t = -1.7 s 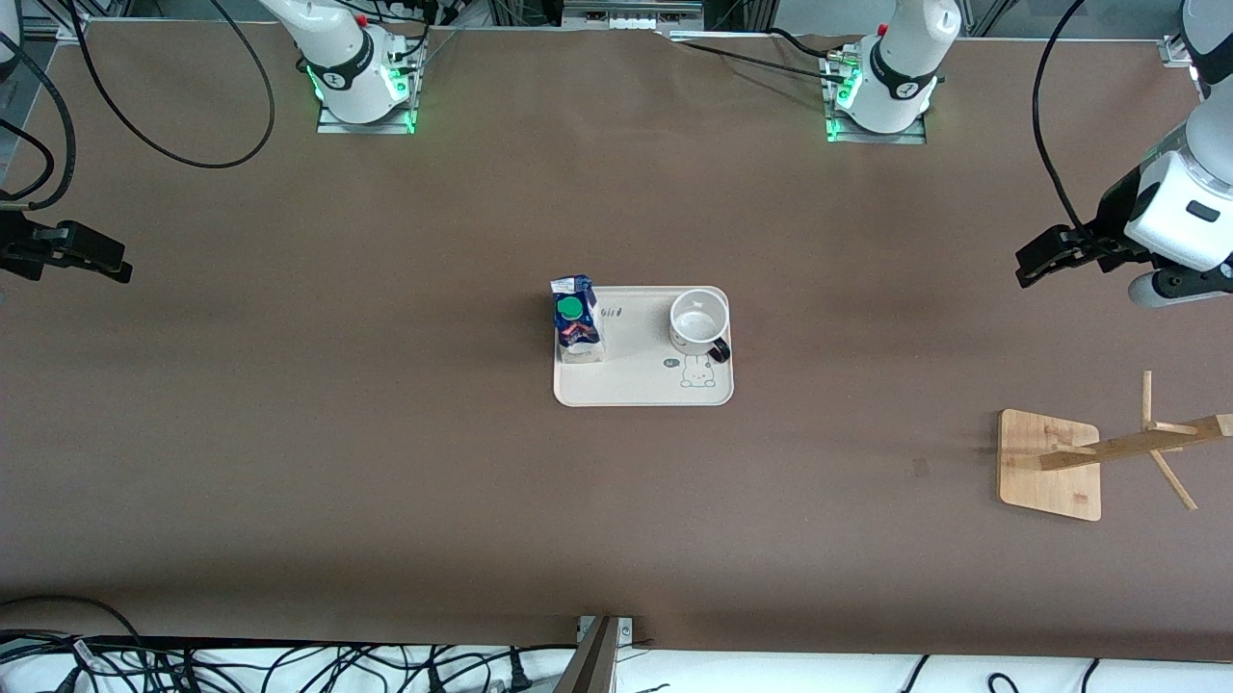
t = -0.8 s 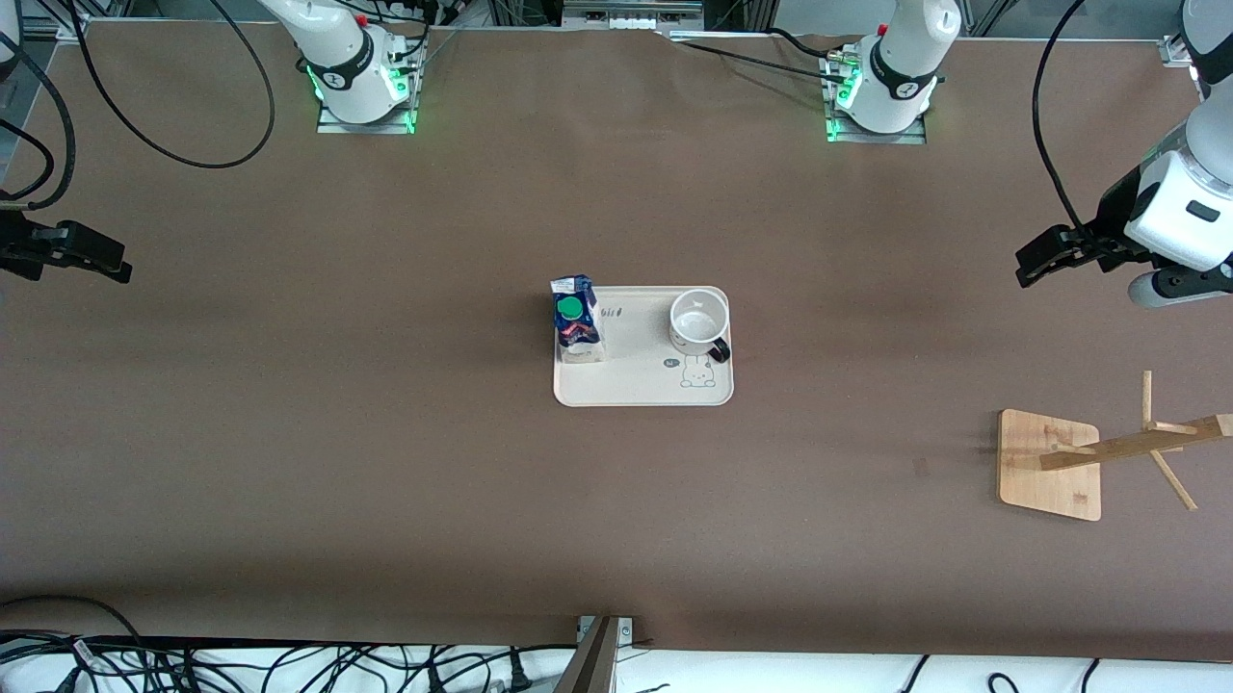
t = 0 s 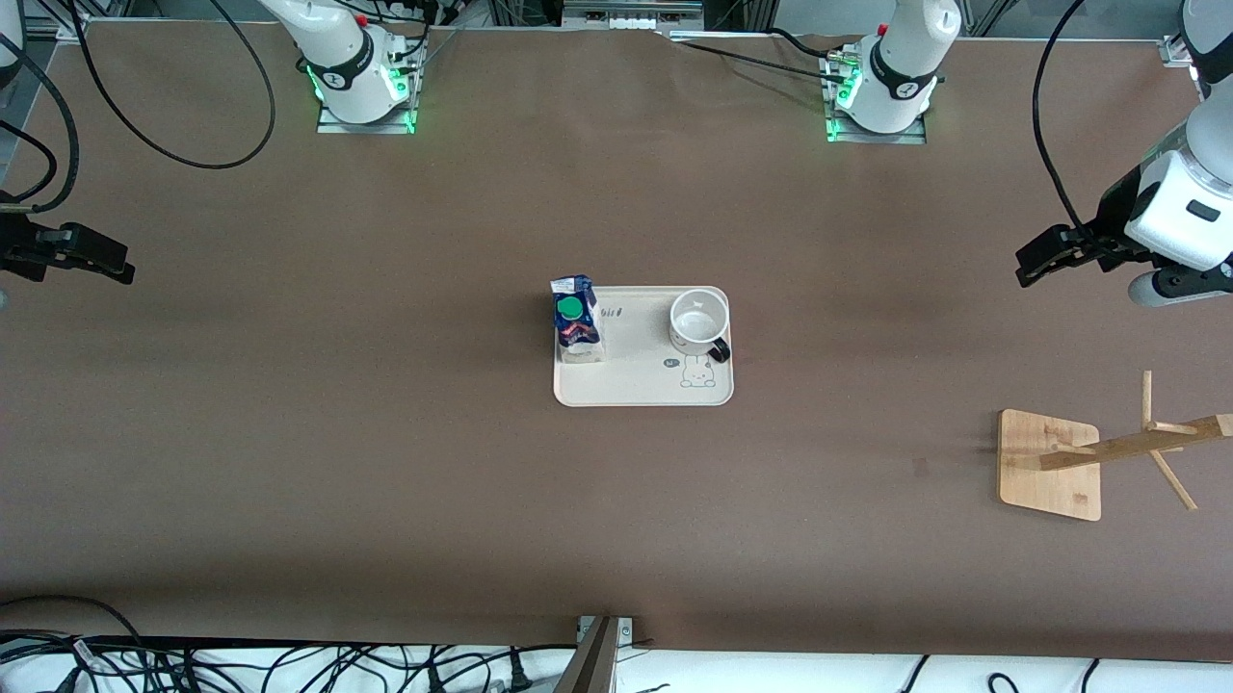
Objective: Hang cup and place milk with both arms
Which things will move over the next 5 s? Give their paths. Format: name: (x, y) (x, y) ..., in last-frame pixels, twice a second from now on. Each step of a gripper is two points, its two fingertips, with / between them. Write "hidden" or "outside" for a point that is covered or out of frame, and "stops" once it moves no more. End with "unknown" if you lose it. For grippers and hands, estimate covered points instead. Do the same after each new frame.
robot's right gripper: (46, 273)/(127, 276) (77, 278)/(153, 278) (109, 284)/(179, 281) (203, 307)/(271, 307) (335, 307)/(402, 305) (395, 320)/(459, 325) (443, 309)/(503, 319) (517, 299)/(576, 301) (531, 307)/(589, 305) (530, 309)/(588, 307) (541, 309)/(598, 306)

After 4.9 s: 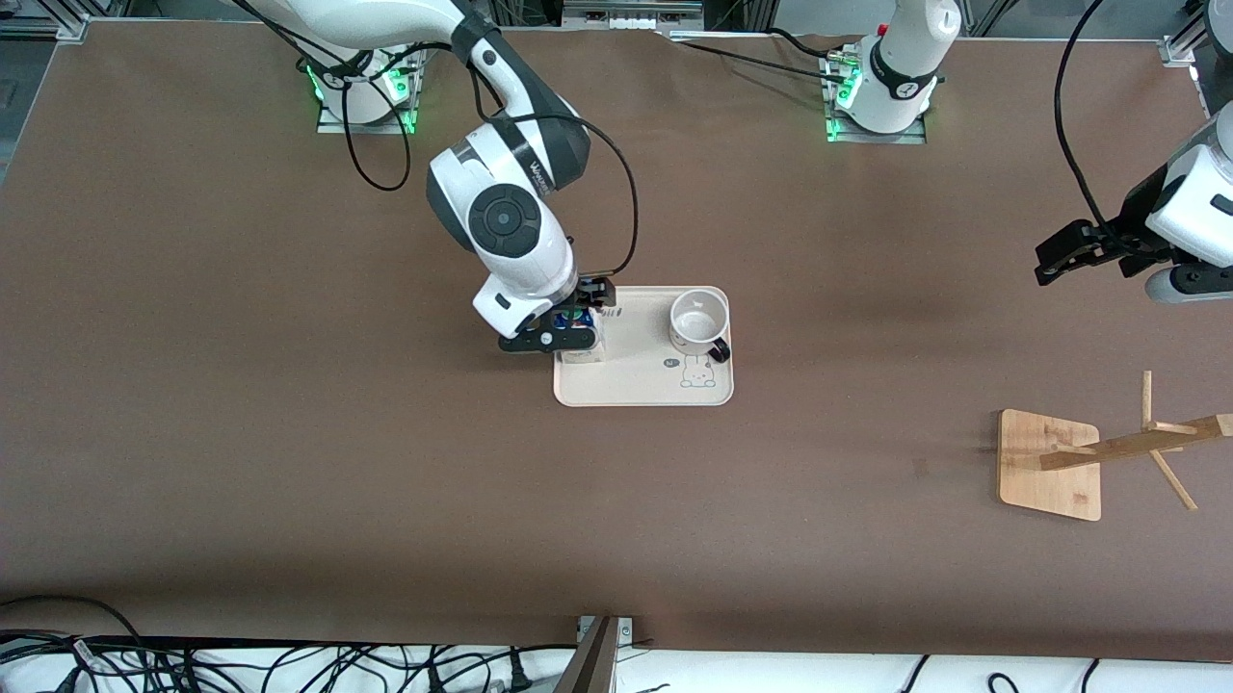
blue and white milk carton: (576, 320) (576, 320) (576, 320) (560, 316) (535, 311) (511, 305) (417, 311) (303, 302) (237, 285) (214, 287) (253, 325)
robot's left gripper: (1042, 278)/(1120, 271) (1042, 278)/(1120, 271) (1042, 278)/(1120, 271) (1042, 278)/(1120, 271) (1042, 278)/(1120, 271) (1041, 278)/(1119, 271) (986, 282)/(1062, 272) (849, 320)/(914, 306) (721, 339)/(777, 326) (652, 320)/(704, 312) (644, 313)/(695, 307)
robot's right gripper: (538, 310)/(595, 307) (547, 308)/(603, 304) (545, 311)/(601, 308) (563, 313)/(586, 312) (567, 313)/(587, 312) (509, 279)/(534, 278) (379, 277)/(406, 275) (271, 289)/(298, 288) (152, 251)/(179, 251) (180, 278)/(204, 279) (224, 318)/(246, 319)

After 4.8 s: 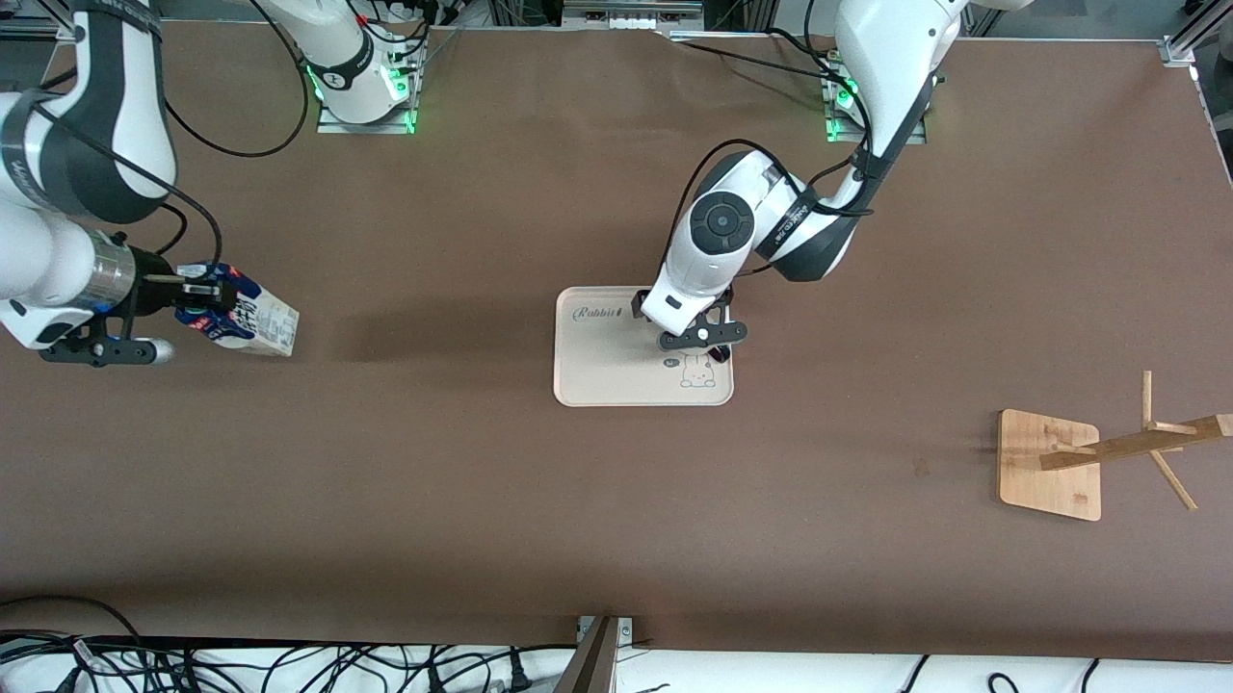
blue and white milk carton: (241, 312) (272, 345) (298, 349) (306, 350) stops
white smiley mug: (699, 321) (699, 321) (699, 321) (803, 338) (937, 360) (1050, 391) (1109, 410) (1120, 410) (1141, 407) (1129, 413) (1127, 425)
robot's left gripper: (650, 315)/(701, 308) (642, 312)/(684, 308) (667, 318)/(672, 317) (721, 333)/(725, 333) (902, 340)/(906, 341) (1031, 360)/(1036, 363) (1080, 380)/(1085, 382) (1086, 380)/(1092, 383) (1122, 374)/(1127, 377) (1101, 378)/(1132, 394) (1080, 358)/(1164, 393)
robot's right gripper: (208, 302)/(230, 303) (245, 335)/(266, 335) (274, 339)/(294, 340) (280, 336)/(301, 337) (260, 330)/(310, 333) (151, 282)/(216, 282) (60, 264)/(146, 264) (37, 284)/(122, 277) (40, 273)/(121, 279) (46, 274)/(126, 281) (22, 251)/(113, 260)

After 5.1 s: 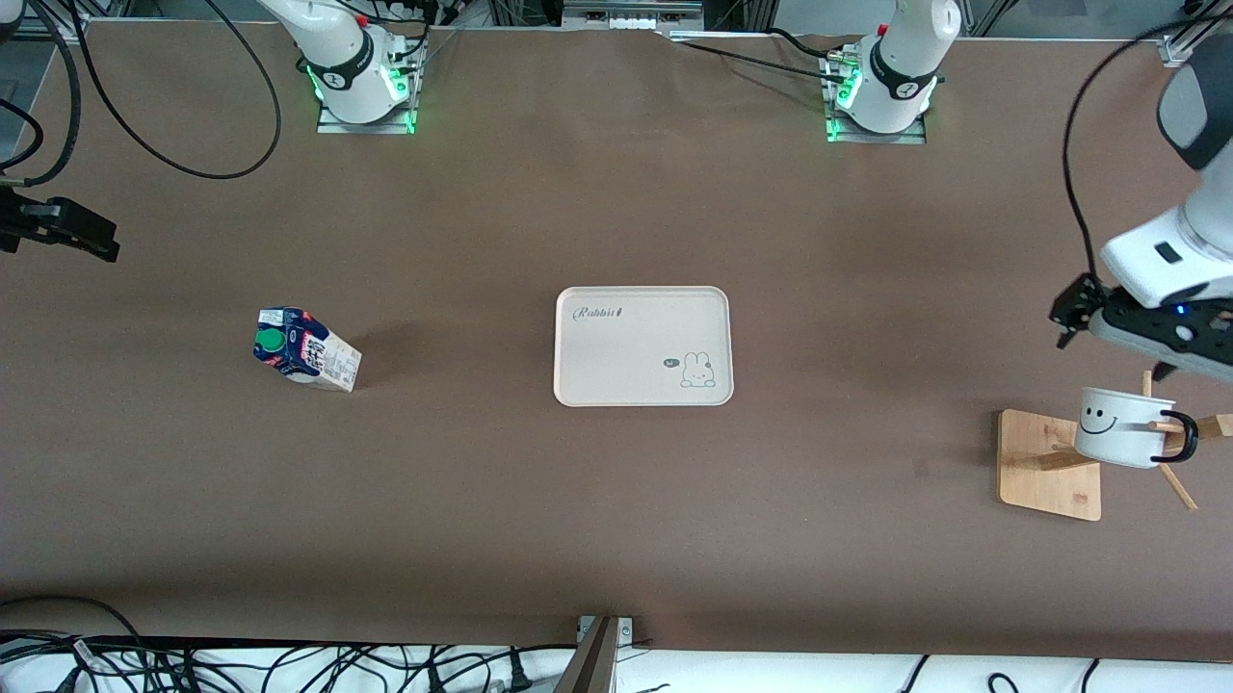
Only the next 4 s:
robot's left gripper: (1066, 345)/(1153, 376) (985, 251)/(1065, 254) (981, 253)/(1051, 251) (989, 253)/(1061, 251) (994, 253)/(1066, 251) (995, 254)/(1068, 252) (998, 253)/(1072, 252) (1009, 255)/(1084, 253) (1034, 260)/(1111, 256)
robot's right gripper: (20, 245)/(111, 254) (18, 265)/(101, 274) (20, 272)/(104, 278) (11, 276)/(98, 278) (11, 277)/(98, 277) (15, 278)/(101, 277) (23, 279)/(108, 278) stops

